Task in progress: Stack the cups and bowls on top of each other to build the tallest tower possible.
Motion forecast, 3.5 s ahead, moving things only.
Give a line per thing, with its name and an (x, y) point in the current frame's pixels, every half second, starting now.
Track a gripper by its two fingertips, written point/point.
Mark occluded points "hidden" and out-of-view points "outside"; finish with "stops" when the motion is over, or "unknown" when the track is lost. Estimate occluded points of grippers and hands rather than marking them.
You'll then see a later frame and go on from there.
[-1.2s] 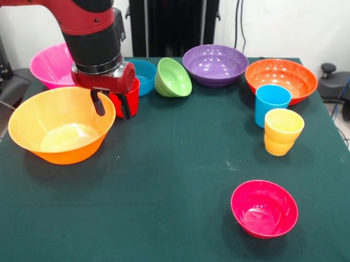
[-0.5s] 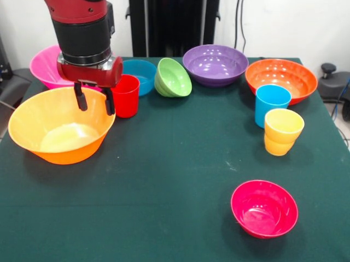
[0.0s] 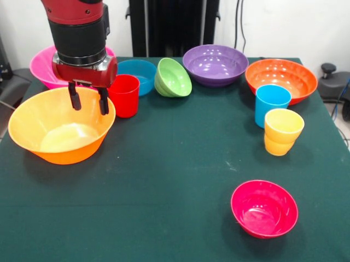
gripper: (103, 114)/(84, 111) (100, 112)/(80, 109) (96, 110)/(76, 106) (105, 101)/(82, 97) (132, 101)/(109, 98) (151, 117)/(129, 115) (150, 139)/(128, 137) (135, 139)/(114, 136)

